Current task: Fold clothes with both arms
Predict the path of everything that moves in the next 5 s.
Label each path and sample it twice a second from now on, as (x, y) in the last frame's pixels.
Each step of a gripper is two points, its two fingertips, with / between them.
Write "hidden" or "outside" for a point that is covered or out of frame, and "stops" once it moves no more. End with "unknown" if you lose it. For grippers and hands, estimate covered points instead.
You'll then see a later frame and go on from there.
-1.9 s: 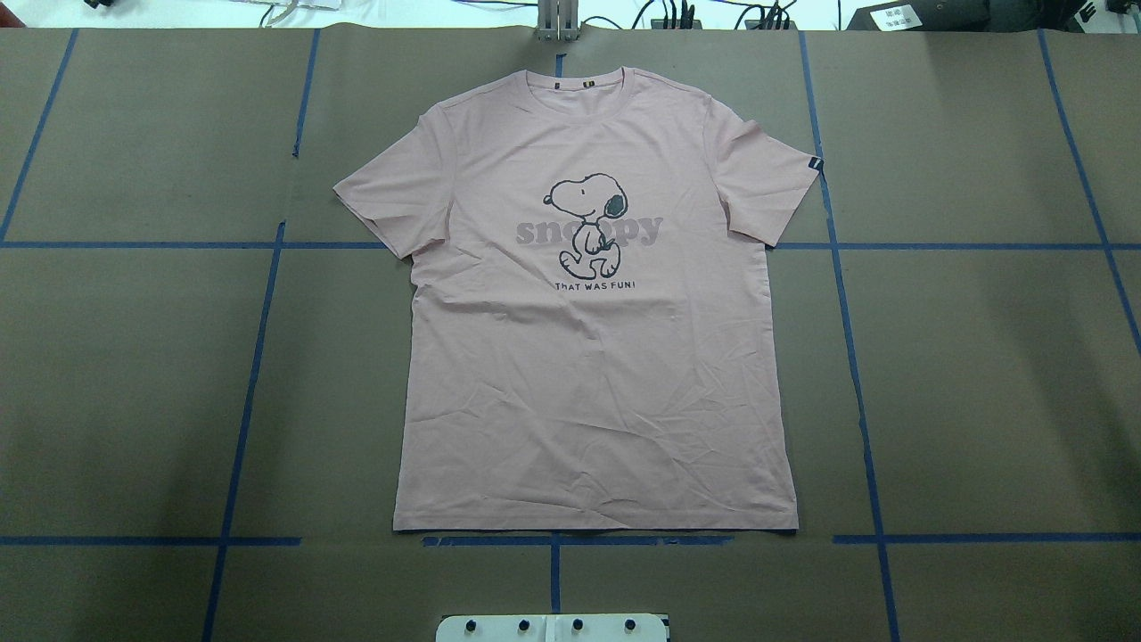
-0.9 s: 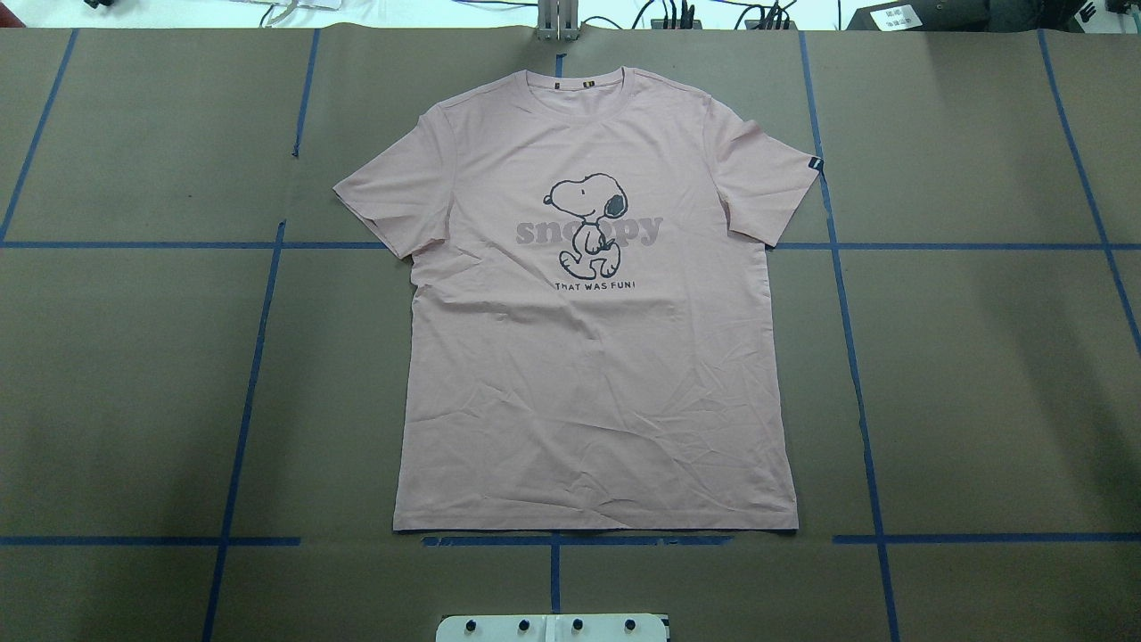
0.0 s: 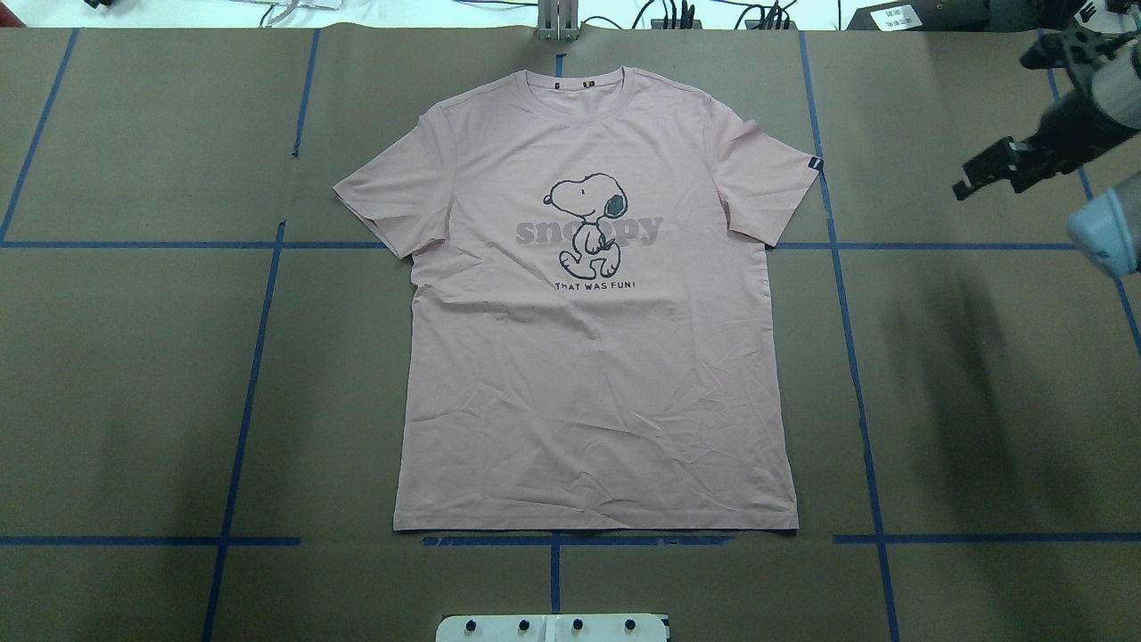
robot's right gripper: (963, 200)/(1016, 193) (842, 158)/(895, 159) (824, 164)/(868, 162) (800, 167)/(842, 166) (794, 166)/(831, 164) (797, 165)/(826, 165) (805, 167)/(821, 167) (800, 154)/(802, 154) (715, 157)/(717, 157) (676, 172)/(678, 172) (671, 160)/(673, 160)

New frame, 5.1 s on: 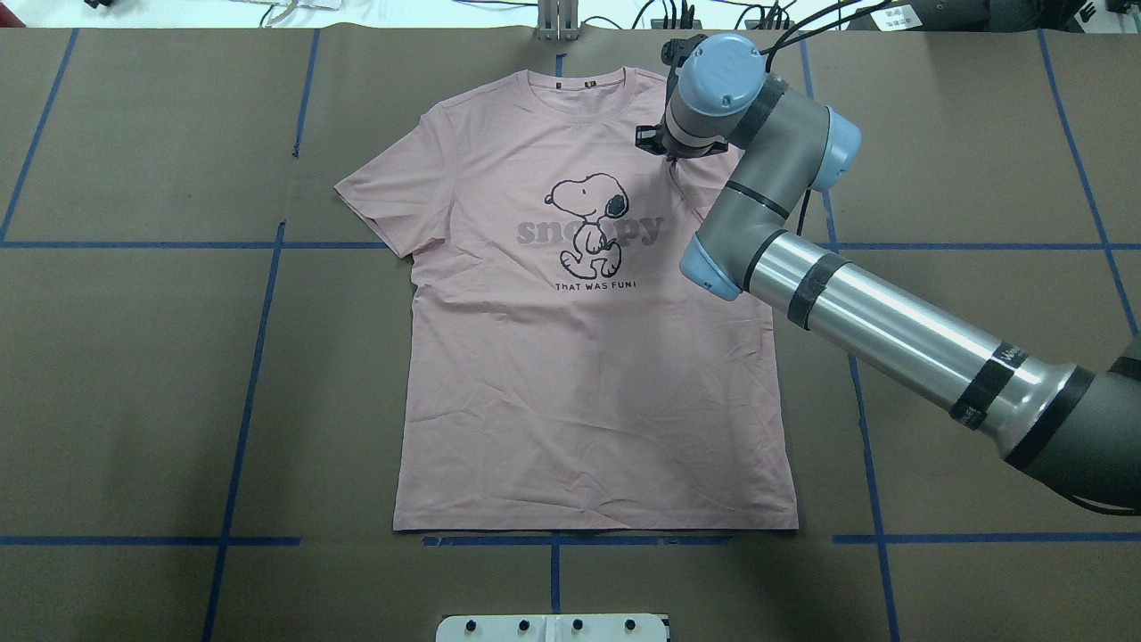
robot's left gripper: outside outside (160, 183)/(225, 178) (294, 190)/(349, 187) (322, 195)/(364, 195) (326, 198)/(362, 198) (350, 195)/(353, 195) (402, 181)/(403, 181) (475, 177)/(476, 177) (488, 167)/(489, 167) (475, 178)/(508, 170)
robot's right gripper: (671, 158)/(672, 158) (662, 150)/(689, 151) (698, 167)/(756, 173) (761, 198)/(819, 206) (773, 208)/(831, 216) stops

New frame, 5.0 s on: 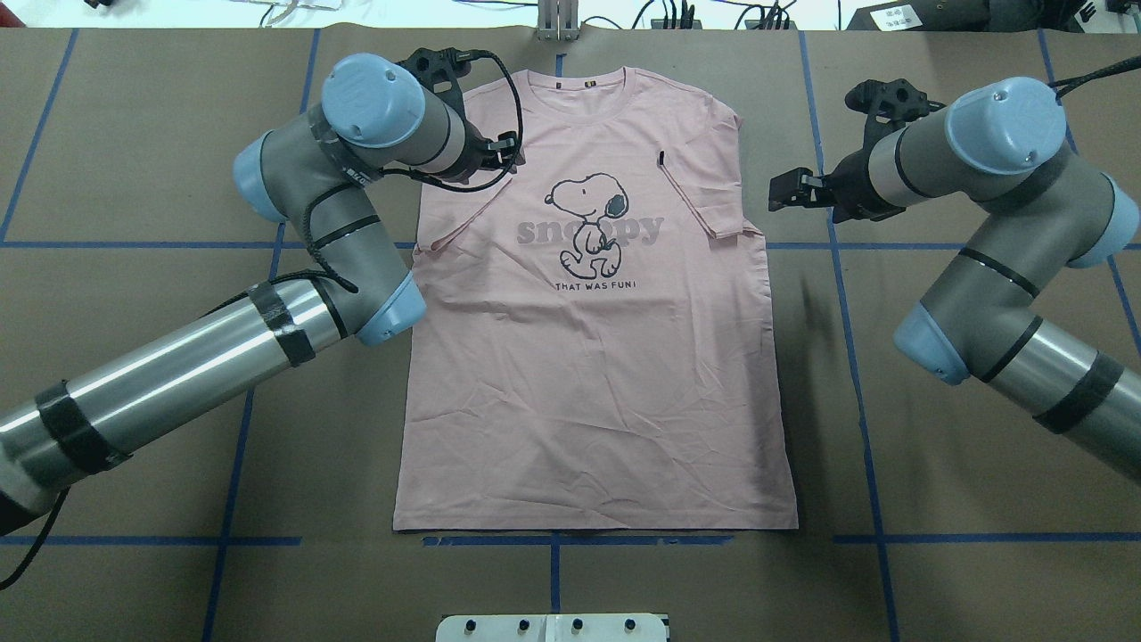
robot's left gripper: (474, 178)/(509, 170) (440, 210)/(488, 196) (417, 230)/(463, 214) (415, 232)/(461, 212) (415, 231)/(461, 211) (416, 233)/(461, 212) (416, 236)/(461, 214) (422, 351)/(469, 323) (393, 481)/(442, 450) (375, 515)/(423, 485) (376, 528)/(423, 501)
robot's right gripper: (771, 207)/(830, 218) (753, 321)/(810, 343) (754, 443)/(809, 474) (749, 471)/(799, 504) (752, 487)/(798, 518) (759, 498)/(800, 525) (777, 512)/(778, 513) (772, 521)/(773, 522) stops

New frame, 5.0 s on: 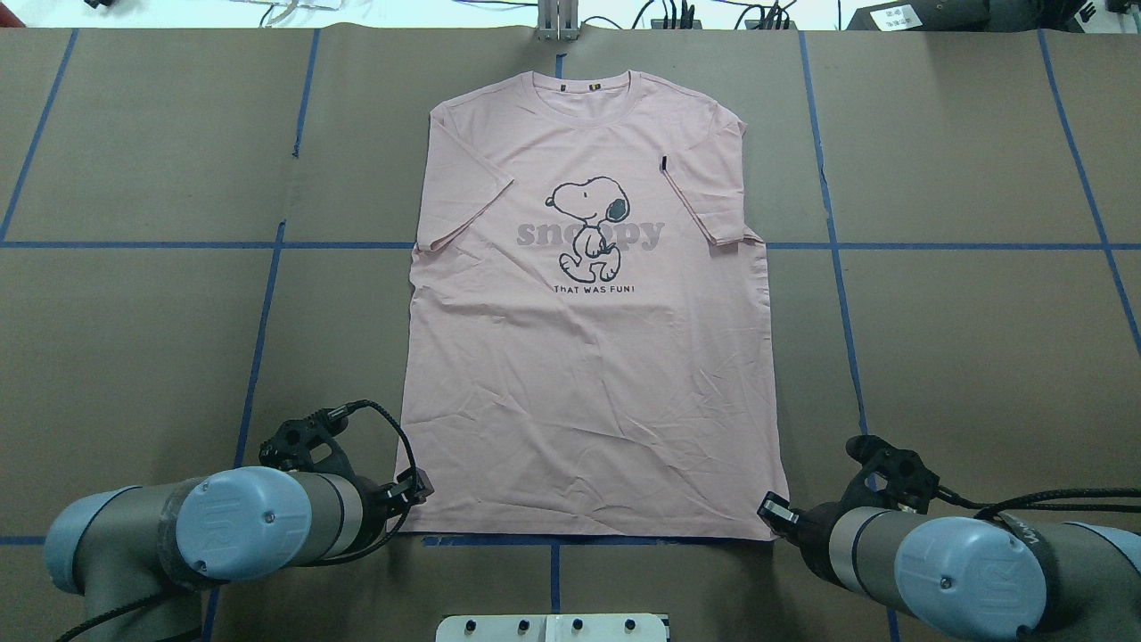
pink Snoopy T-shirt: (590, 316) (590, 316) (590, 316) (590, 316) (593, 332) (588, 361) (583, 326) (579, 292) (576, 263) (577, 245) (578, 234)
robot's left gripper: (376, 528)/(423, 501) (380, 530)/(419, 507) (384, 535)/(417, 516) (407, 525)/(408, 525) (404, 551)/(405, 551) (389, 585)/(390, 584) (376, 451)/(376, 450) (371, 305)/(372, 304) (381, 206)/(381, 206) (395, 182)/(396, 182) (396, 172)/(396, 172)
robot's right gripper: (778, 525)/(778, 526) (778, 525)/(778, 526) (778, 525)/(778, 525) (779, 525)/(780, 525) (792, 535)/(793, 536) (819, 535)/(820, 536) (786, 420)/(787, 420) (770, 282)/(770, 282) (756, 179)/(756, 179) (738, 148)/(739, 149) (730, 137)/(731, 137)

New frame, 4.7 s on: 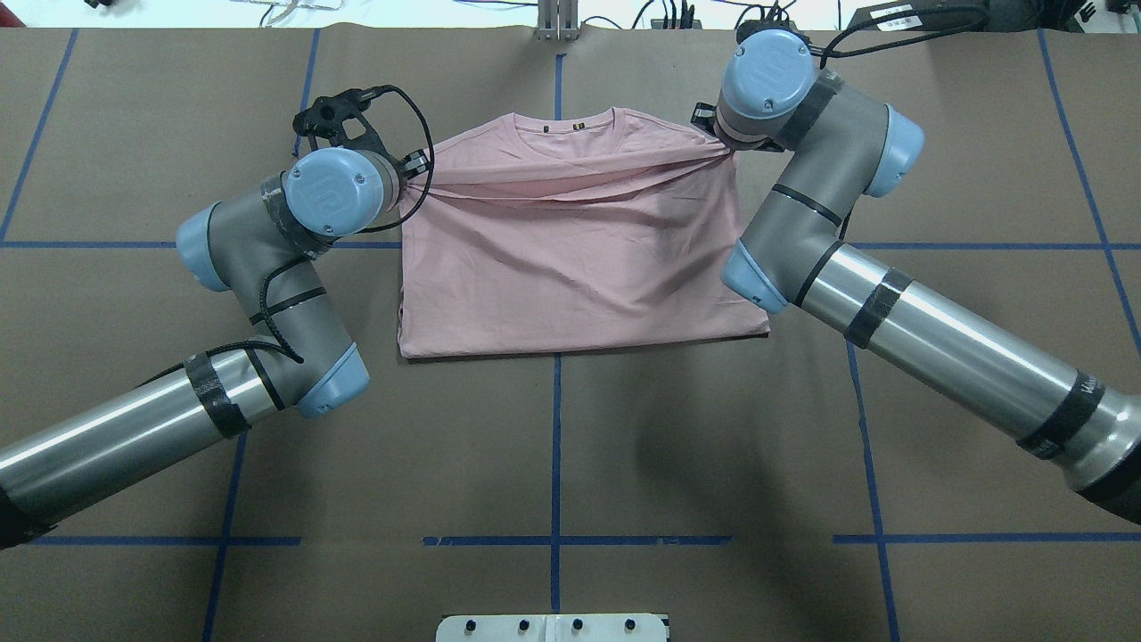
pink Snoopy T-shirt: (578, 239) (578, 230) (578, 225) (578, 225) (578, 225) (578, 225) (578, 225) (578, 225) (578, 225) (578, 225) (600, 251)
robot's left gripper: (396, 179)/(396, 178) (393, 162)/(393, 162) (395, 145)/(396, 144) (396, 151)/(399, 149) (395, 149)/(409, 142) (386, 174)/(400, 167) stops
robot's right gripper: (733, 142)/(733, 143) (733, 137)/(733, 138) (739, 135)/(739, 135) (739, 139)/(740, 139) (724, 132)/(753, 142) (722, 184)/(779, 207) (739, 281)/(780, 306) (741, 302)/(777, 325) (743, 302)/(774, 322) (757, 312)/(758, 312) (779, 366)/(779, 366)

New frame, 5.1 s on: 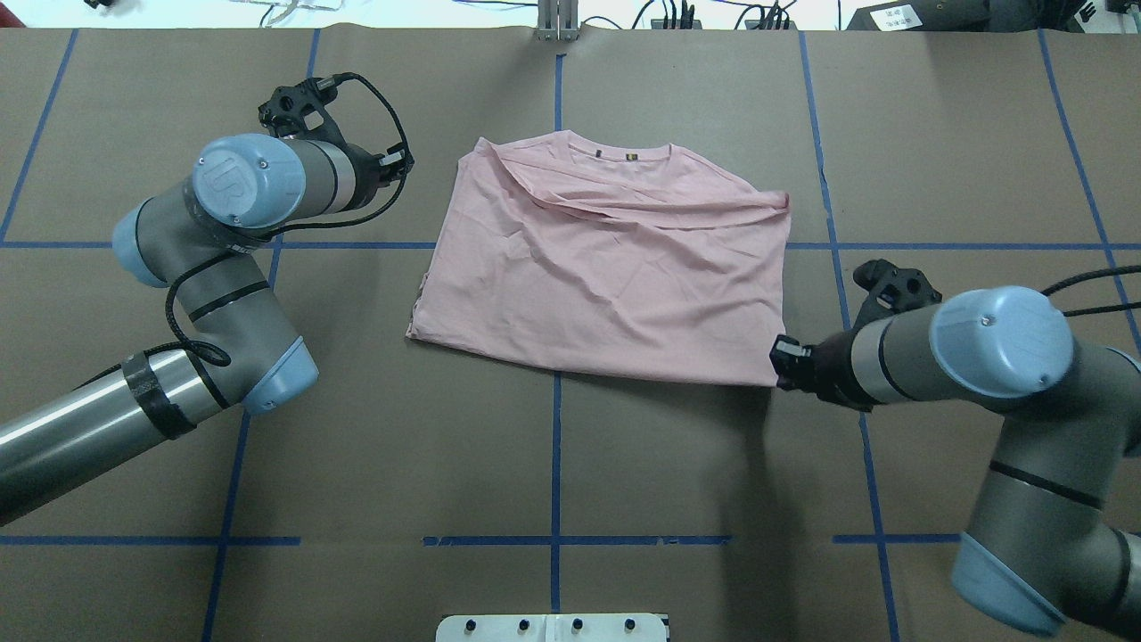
pink Snoopy T-shirt: (608, 260) (663, 395) (684, 459) (688, 473) (688, 473) (688, 473) (688, 473) (685, 469) (657, 450) (578, 377) (517, 300)
robot's left gripper: (390, 184)/(405, 176) (421, 219)/(437, 208) (450, 301)/(474, 285) (464, 431)/(497, 413) (459, 454)/(491, 437) (462, 445)/(485, 433) (473, 435)/(477, 432) (466, 413)/(466, 413) (444, 360)/(445, 360) (427, 208)/(427, 208) (402, 130)/(404, 129)
robot's right gripper: (785, 418)/(785, 418) outside outside (731, 522)/(803, 555) (731, 426)/(796, 463) (731, 406)/(796, 444) (733, 404)/(797, 443) (734, 404)/(798, 442) (736, 398)/(800, 437) (746, 377)/(808, 418) (740, 351)/(801, 393)

